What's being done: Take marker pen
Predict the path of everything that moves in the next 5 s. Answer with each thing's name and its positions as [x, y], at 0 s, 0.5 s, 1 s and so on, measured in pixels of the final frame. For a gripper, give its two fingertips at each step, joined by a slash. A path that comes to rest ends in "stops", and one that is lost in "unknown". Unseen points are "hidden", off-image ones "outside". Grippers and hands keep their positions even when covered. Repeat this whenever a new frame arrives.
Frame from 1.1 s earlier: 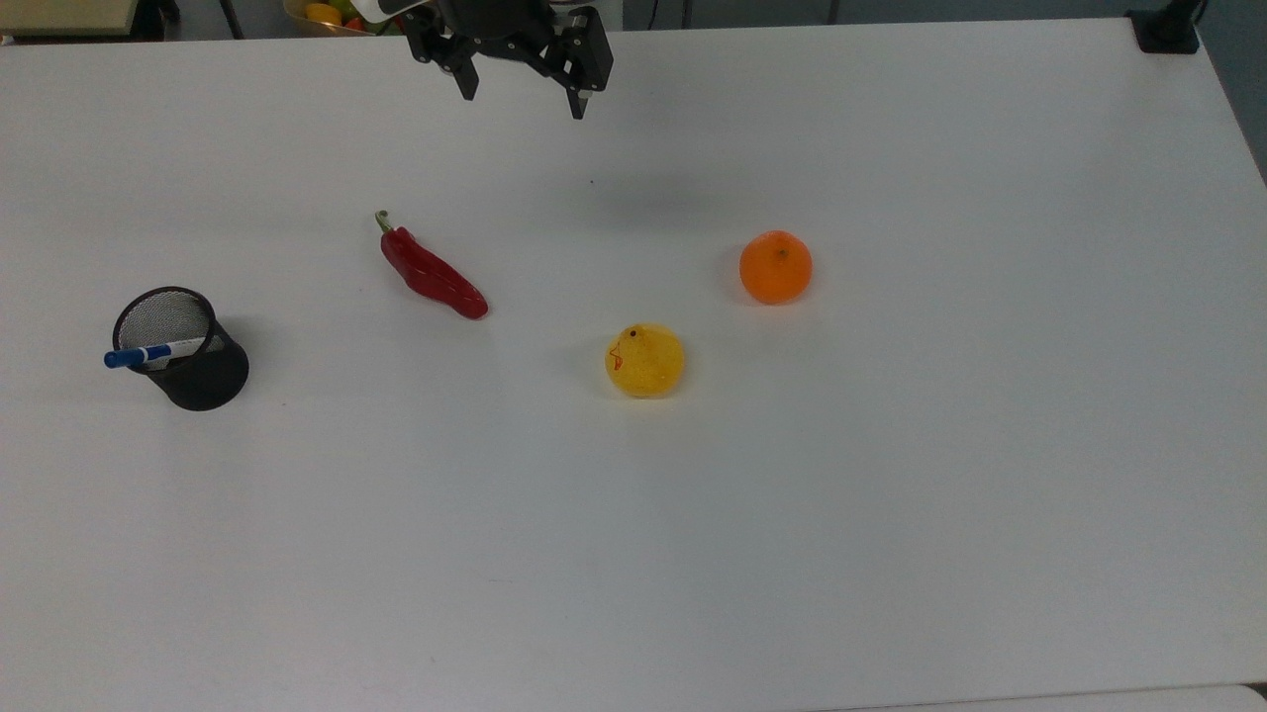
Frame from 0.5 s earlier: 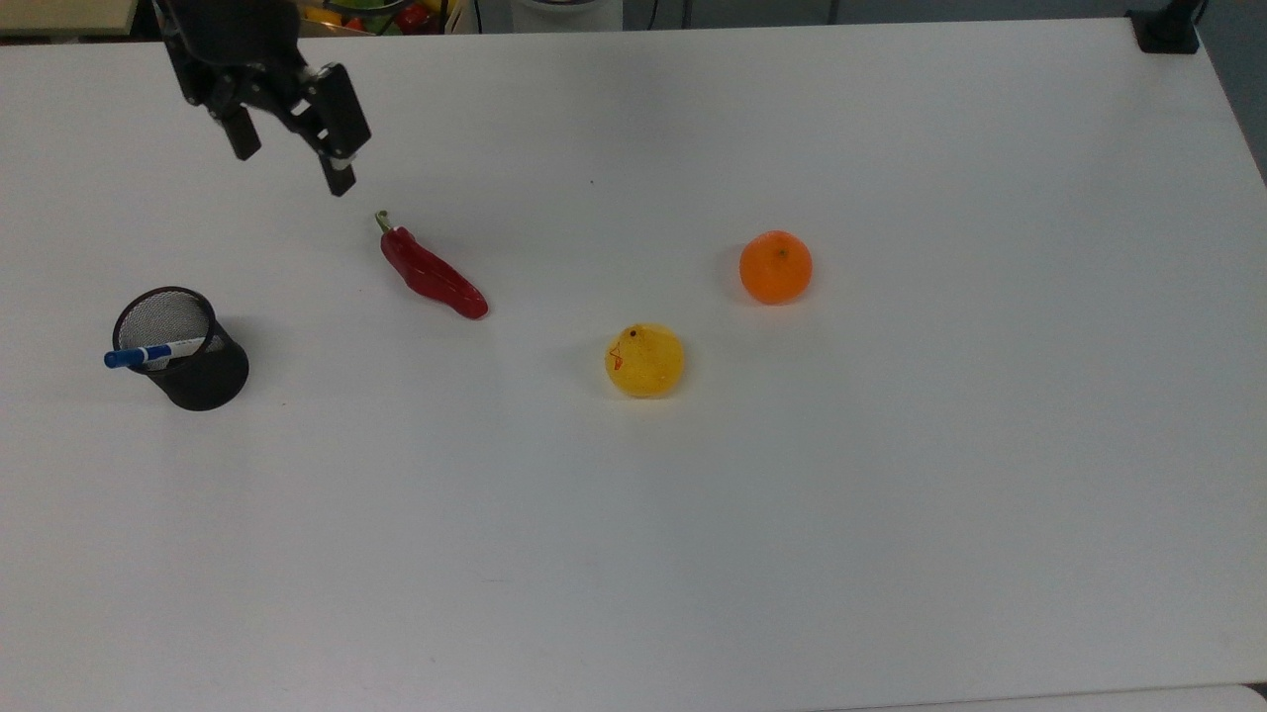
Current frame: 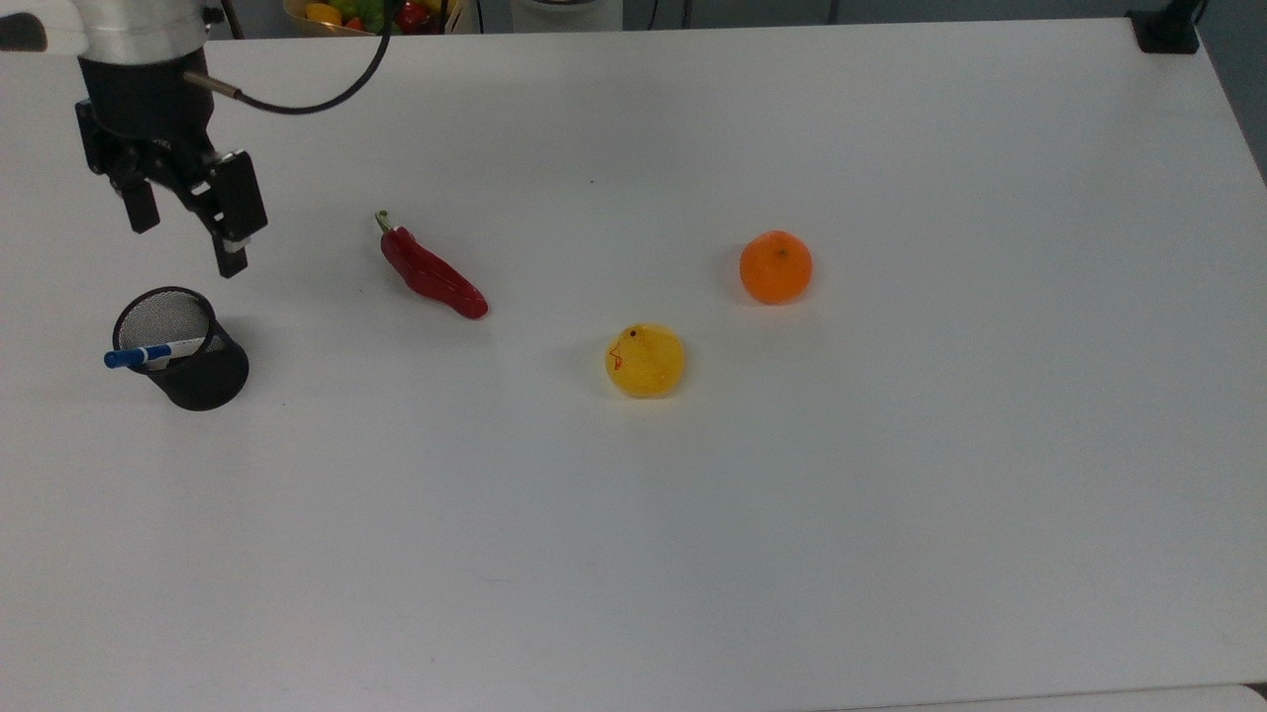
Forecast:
blue and white marker pen: [162, 352] [162, 352] [162, 352] [162, 352] [156, 352] [160, 354] [147, 356] [106, 341] [149, 306] [259, 277] [406, 284]
gripper: [151, 229]/[233, 268] [78, 298]/[162, 343] [47, 303]/[125, 348] [73, 321]/[150, 365] [92, 342]/[155, 376] [93, 373]/[106, 380] [78, 371]/[91, 378] [4, 344]/[16, 352] [35, 304]/[46, 312] [174, 294]/[186, 301] [349, 313]/[363, 318]

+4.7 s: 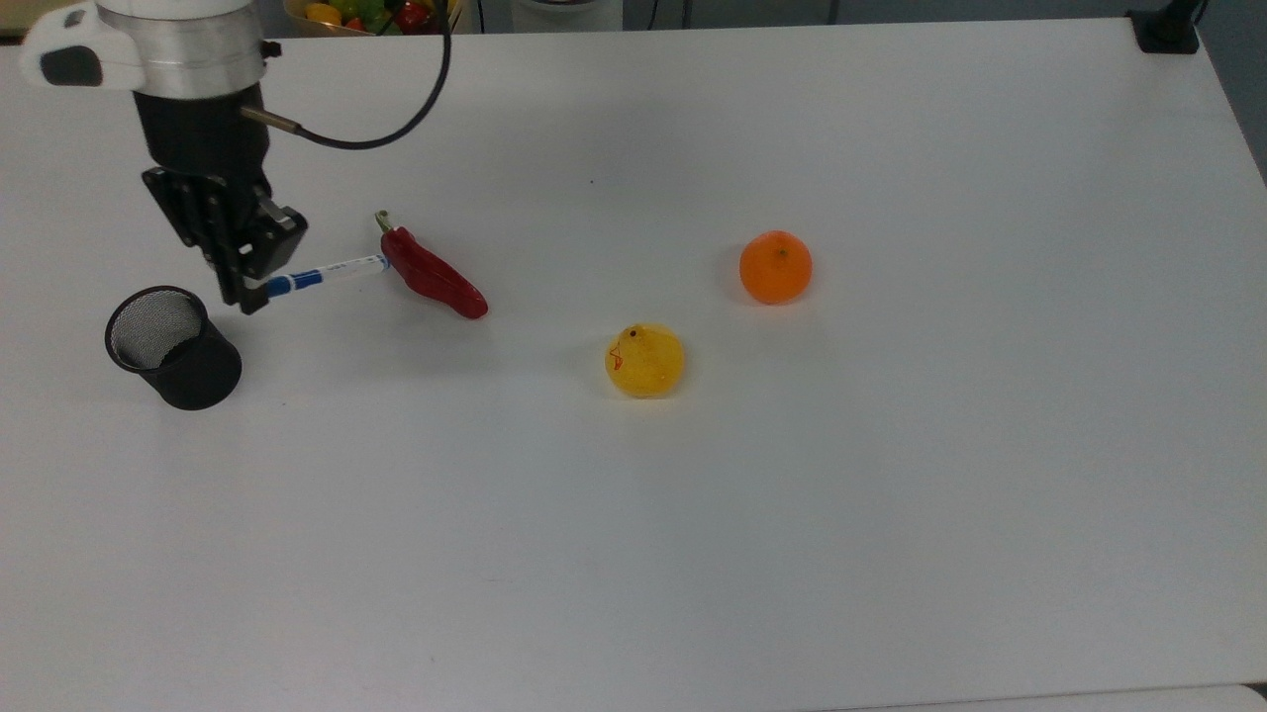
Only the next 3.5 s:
blue and white marker pen: [319, 275] [477, 292] hidden [552, 314] [552, 324] stops
gripper: [241, 300]/[255, 307] [441, 329]/[456, 333] [513, 348]/[527, 349] [546, 366]/[560, 366] [532, 375]/[568, 376] [498, 361]/[591, 372] [473, 233]/[571, 252] [453, 128]/[553, 148]

